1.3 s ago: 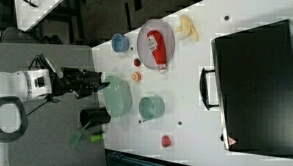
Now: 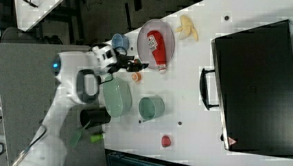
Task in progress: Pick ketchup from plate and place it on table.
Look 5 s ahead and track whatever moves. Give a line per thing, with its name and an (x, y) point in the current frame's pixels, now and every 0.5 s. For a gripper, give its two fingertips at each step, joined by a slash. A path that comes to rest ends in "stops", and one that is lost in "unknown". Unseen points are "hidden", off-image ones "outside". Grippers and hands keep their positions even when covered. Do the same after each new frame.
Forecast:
red ketchup bottle: (157, 49) (157, 49) (158, 48) (158, 47) (154, 48) (149, 49) (143, 54) (135, 68) (142, 81) (167, 92) (179, 95)
black robot gripper: (148, 65)/(135, 58) (156, 60)/(152, 59) (161, 55)/(157, 54) (165, 50)/(162, 49) (163, 50)/(159, 49) (158, 51)/(155, 50) (153, 56)/(150, 55) (146, 71)/(142, 70) (153, 84)/(149, 83) (176, 96)/(173, 95) (170, 98)/(165, 93)

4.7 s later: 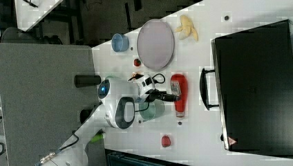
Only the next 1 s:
black robot gripper: (180, 99)/(177, 97) (162, 98)/(155, 90) (144, 98)/(133, 83)

